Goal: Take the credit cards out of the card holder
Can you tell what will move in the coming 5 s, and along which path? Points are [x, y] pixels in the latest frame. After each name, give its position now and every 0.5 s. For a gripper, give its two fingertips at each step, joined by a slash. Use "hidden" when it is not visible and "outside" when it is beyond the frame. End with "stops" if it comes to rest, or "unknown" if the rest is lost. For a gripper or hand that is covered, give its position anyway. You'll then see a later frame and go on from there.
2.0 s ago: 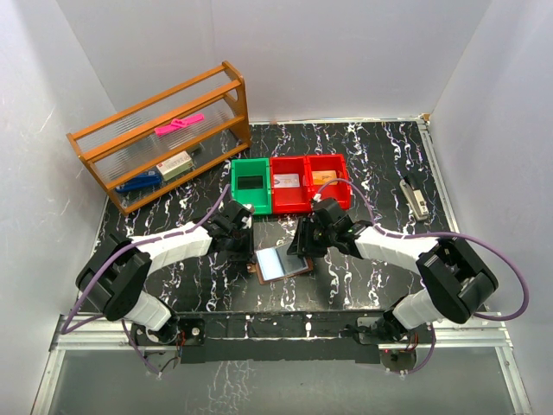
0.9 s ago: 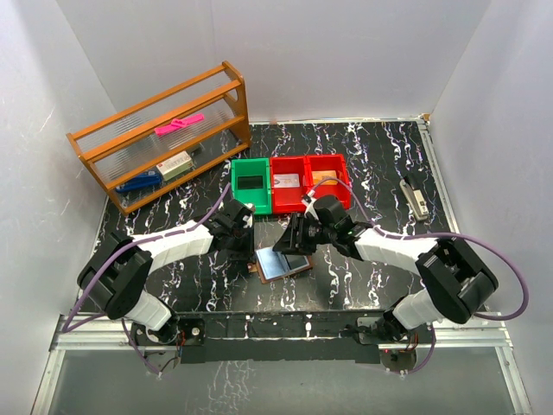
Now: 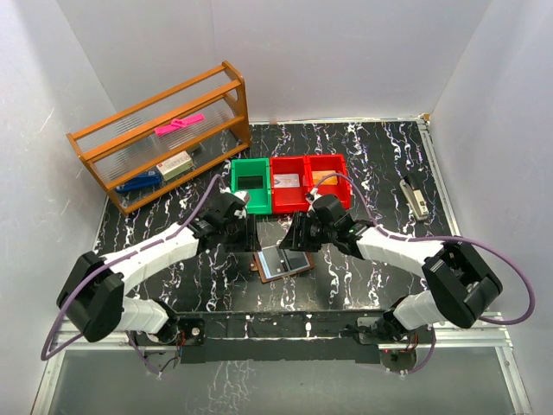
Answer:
robot's left gripper: [248, 249]/[260, 249] [264, 250]/[274, 249] [261, 265]/[270, 265] [259, 268]/[265, 268] [258, 267]/[263, 267] [256, 265]/[265, 265] [263, 258]/[269, 258] [260, 263]/[265, 263] stops
robot's right gripper: [280, 246]/[290, 248] [277, 255]/[286, 257] [277, 258]/[284, 260] [279, 259]/[285, 261] [279, 256]/[284, 259] [280, 257]/[284, 260] [280, 258]/[284, 260] [279, 258]/[281, 260] [280, 259]/[282, 260] [284, 258]/[286, 259] [281, 253]/[283, 254]

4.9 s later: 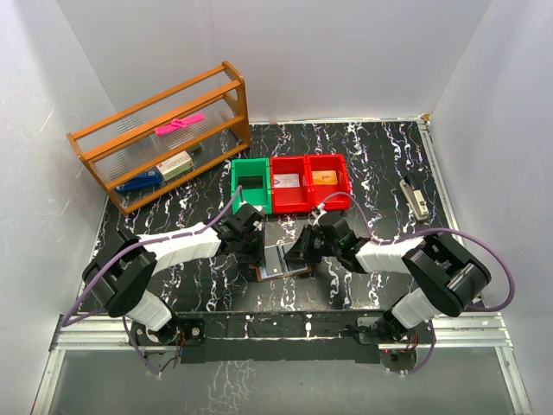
robot's left gripper: [260, 263]/[264, 263] [256, 262]/[265, 262] [263, 259]/[269, 259] [259, 262]/[265, 262] [260, 262]/[264, 263] [260, 262]/[263, 263] [260, 263]/[262, 263] [264, 253]/[273, 253] [265, 265]/[269, 265] stops

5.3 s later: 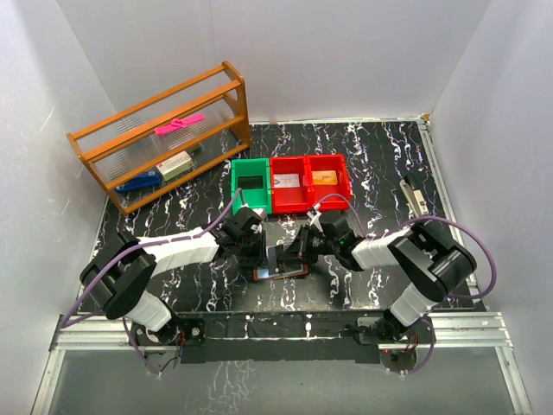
black credit card: [276, 259] [284, 252] [290, 236] [273, 215] hidden hidden hidden hidden hidden hidden hidden
robot's left gripper: [264, 265]/[267, 265] [261, 264]/[265, 265] [251, 253]/[268, 253] [196, 235]/[225, 224] [172, 232]/[204, 221] [165, 226]/[199, 220] stops
robot's right gripper: [280, 257]/[281, 257] [288, 250]/[289, 250] [295, 232]/[297, 232] [281, 227]/[282, 225] [253, 188]/[254, 186] [251, 187]/[252, 185] [252, 178]/[253, 176] [250, 181]/[251, 177] [252, 186]/[252, 179] [251, 188]/[253, 177] [237, 174]/[247, 169]

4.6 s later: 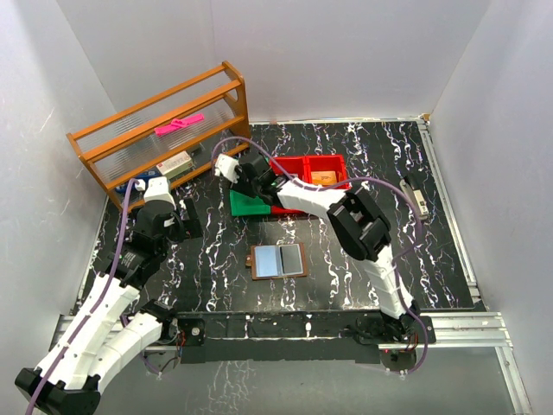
robot's left gripper: [163, 224]/[197, 218] [163, 224]/[197, 218] [163, 224]/[197, 218] [163, 224]/[197, 218] [163, 224]/[197, 218] [163, 224]/[197, 218] [166, 225]/[200, 219] [219, 221]/[244, 216] [257, 248]/[279, 247] [260, 254]/[279, 252] [270, 255]/[280, 254]
robot's right gripper: [246, 185]/[251, 173] [236, 177]/[245, 175] [246, 193]/[254, 192] [248, 193]/[255, 191] [248, 190]/[257, 188] [245, 189]/[255, 187] [252, 174]/[283, 172] [284, 224]/[309, 226] [291, 255]/[305, 259] [292, 256]/[300, 259] [295, 257]/[301, 259]

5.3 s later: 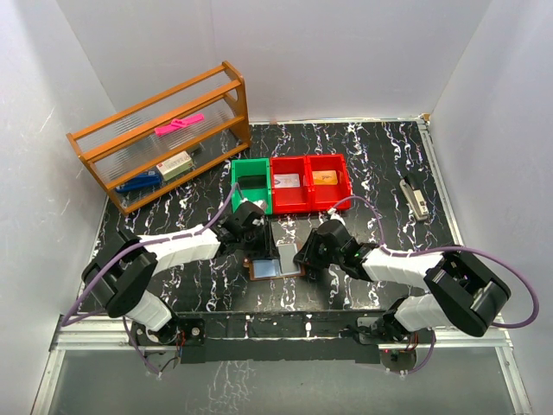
robot's left gripper: [272, 257]/[279, 256] [272, 261]/[277, 260] [272, 261]/[277, 260] [272, 261]/[277, 259] [272, 260]/[273, 260] [269, 258]/[273, 256] [272, 258]/[276, 257] [265, 260]/[270, 258] stops

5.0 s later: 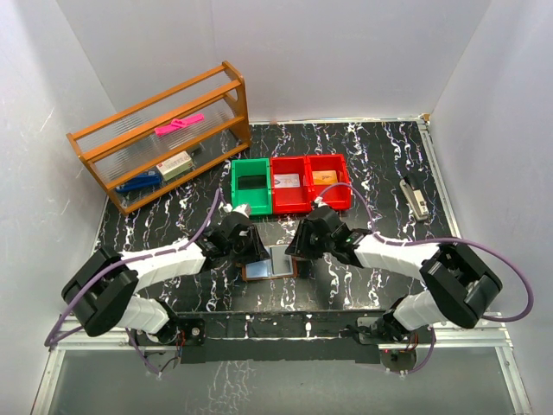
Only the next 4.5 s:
robot's right gripper: [286, 251]/[293, 253] [283, 256]/[288, 257] [284, 256]/[288, 257] [286, 254]/[292, 255] [281, 257]/[286, 259] [280, 257]/[284, 258] [278, 257]/[282, 258] [278, 257]/[281, 258] [277, 258]/[282, 259] [280, 254]/[286, 255]

